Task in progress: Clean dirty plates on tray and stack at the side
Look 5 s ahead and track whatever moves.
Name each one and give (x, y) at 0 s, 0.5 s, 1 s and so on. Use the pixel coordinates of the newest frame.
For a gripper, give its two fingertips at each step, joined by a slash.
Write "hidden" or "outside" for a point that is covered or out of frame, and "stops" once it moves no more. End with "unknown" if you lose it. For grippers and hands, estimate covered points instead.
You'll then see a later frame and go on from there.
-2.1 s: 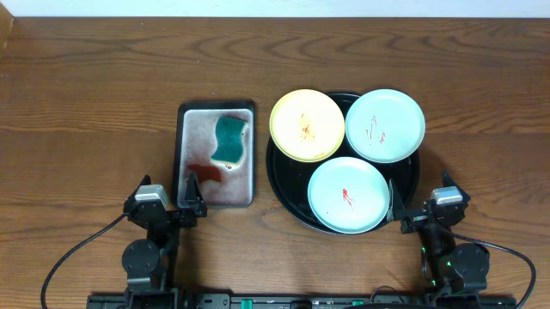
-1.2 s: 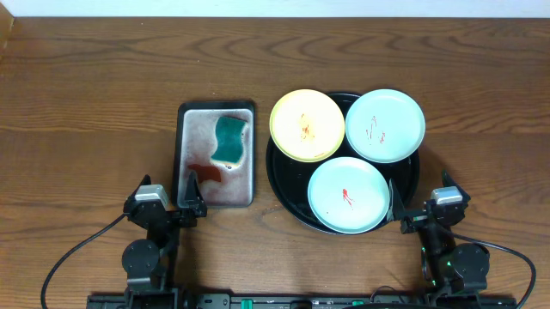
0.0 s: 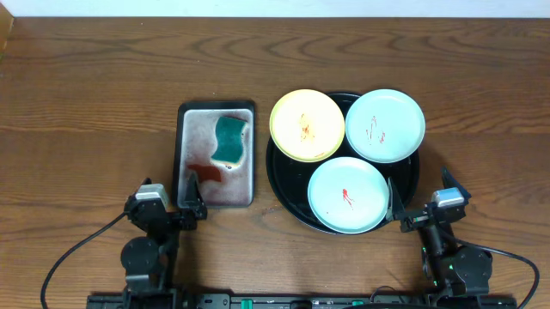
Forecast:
green and yellow sponge: (229, 141) (229, 141) (229, 141) (229, 141) (229, 142) (229, 144) (225, 151) (223, 152) (219, 147) (223, 150) (235, 164)
robot's left gripper: (152, 180)/(194, 177) (153, 173)/(196, 169) (164, 193)/(205, 188) (175, 133)/(213, 131) (213, 124)/(242, 126) (226, 139)/(233, 139) (222, 147)/(224, 147) (221, 145)/(224, 145) (215, 137)/(218, 136) (219, 145)/(221, 144) (236, 160)/(238, 160)
robot's right gripper: (390, 179)/(437, 169) (391, 184)/(436, 177) (382, 174)/(424, 169) (376, 173)/(417, 167) (376, 173)/(417, 167) (376, 173)/(417, 167) (376, 174)/(417, 168) stops

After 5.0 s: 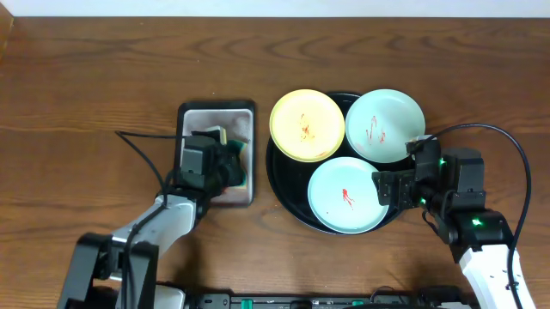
green and yellow sponge: (235, 164) (250, 165) (255, 166) (243, 155) (227, 149) (222, 145) (221, 153) (237, 164) (265, 169) (295, 175) (336, 183)
rectangular metal pan: (215, 154) (222, 154) (227, 154) stops
robot's left gripper: (236, 160)/(238, 160) (252, 160)/(254, 160) (257, 160)/(259, 160) (250, 155)/(252, 154) (222, 147)/(224, 147) (222, 135)/(224, 135) (222, 147)/(224, 147) (219, 167)/(221, 166) (221, 167)/(224, 167) (303, 176)/(305, 177) (346, 172)/(348, 172)
robot's right gripper: (373, 175)/(413, 170) (373, 175)/(413, 170) (373, 175)/(413, 170) (373, 175)/(413, 170) (372, 181)/(408, 178) (369, 183)/(400, 180) (374, 183)/(390, 182) (379, 189)/(381, 189) (377, 188)/(377, 188) stops

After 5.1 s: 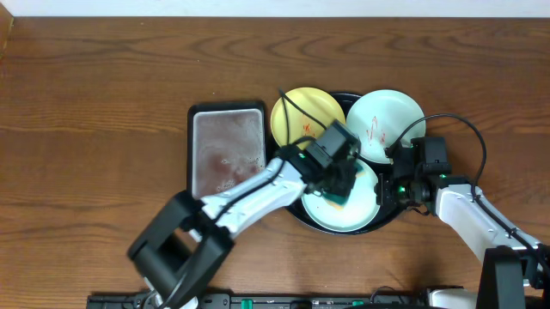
green and yellow sponge: (345, 185) (336, 187) (337, 191) (340, 191) (336, 181) (351, 189) (357, 192) (336, 175) (276, 155) (232, 149) (228, 159)
robot's left gripper: (348, 181)/(350, 182) (341, 190)/(344, 191) (336, 180)/(339, 181) (349, 198)/(351, 199) (321, 177)/(323, 178) (346, 191)/(349, 192) (353, 190)/(356, 191) (320, 173)/(322, 173) (277, 145)/(279, 145) (223, 146)/(226, 146) (212, 160)/(236, 156)

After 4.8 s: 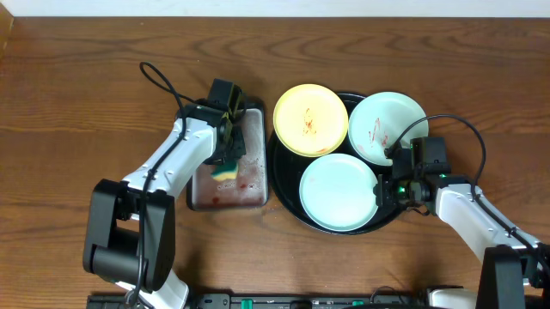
light blue plate: (339, 192) (339, 192) (338, 192) (347, 176) (347, 159) (342, 147) (375, 144) (444, 152) (484, 157) (479, 159) (474, 160)
robot's left gripper: (219, 154)/(232, 151) (202, 158)/(229, 154) (208, 158)/(235, 153) (196, 172)/(225, 165) stops
robot's right gripper: (375, 191)/(375, 191) (374, 192)/(376, 192) (372, 191)/(372, 191) (389, 168)/(389, 168) (382, 150)/(382, 150) (371, 134)/(371, 134) (397, 135)/(397, 135) (491, 164)/(491, 164) (505, 186)/(505, 186) (475, 124)/(490, 138) (419, 120)/(435, 122)

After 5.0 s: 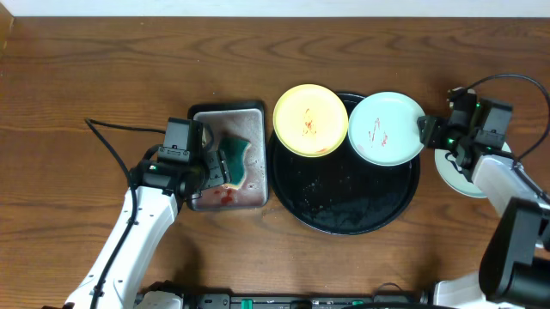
green and yellow sponge: (231, 162) (231, 162) (231, 162) (231, 162) (230, 164) (228, 162) (219, 146) (216, 136) (218, 130) (218, 125) (217, 120)
light blue plate: (388, 129) (377, 146) (367, 163) (358, 177) (356, 178) stops
robot's left gripper: (197, 174)/(226, 166) (196, 174)/(225, 166) (197, 171)/(226, 164) (205, 162)/(232, 156) (221, 165)/(241, 164) (224, 159)/(227, 159) (212, 142)/(214, 142) (218, 137)/(219, 137) (218, 132)/(220, 132) (219, 129)/(220, 129) (217, 121)/(219, 121)
robot's right gripper: (419, 120)/(435, 122) (424, 128)/(424, 128) (417, 144)/(417, 144) (392, 170)/(392, 170) (389, 171)/(389, 171) (390, 171)/(390, 171) (397, 170)/(397, 170) (390, 170)/(390, 170) stops

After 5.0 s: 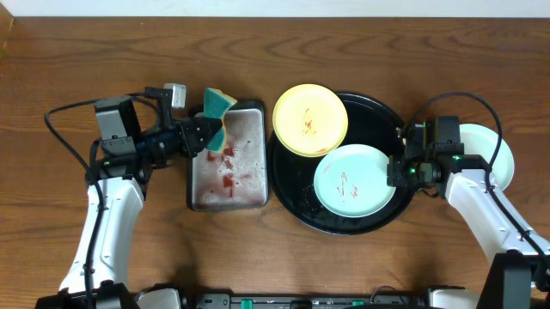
green and yellow sponge: (217, 120) (254, 133) (290, 146) (311, 162) (328, 179) (331, 173) (331, 161) (334, 157) (342, 160) (321, 158) (281, 152)
light blue plate: (354, 180) (353, 186) (351, 191) (350, 192) stops
robot's left gripper: (217, 121)/(219, 121) (227, 126)/(229, 126) (277, 151)/(279, 152) (350, 174)/(352, 175) (339, 192)/(341, 193) (343, 180)/(345, 181) (340, 163)/(342, 164) (326, 157)/(329, 158) (345, 155)/(347, 156) (339, 171)/(342, 172) (299, 169)/(301, 170)
robot's right gripper: (390, 170)/(390, 170) (390, 170)/(390, 170) (386, 191)/(386, 191) (385, 189)/(385, 189) stops

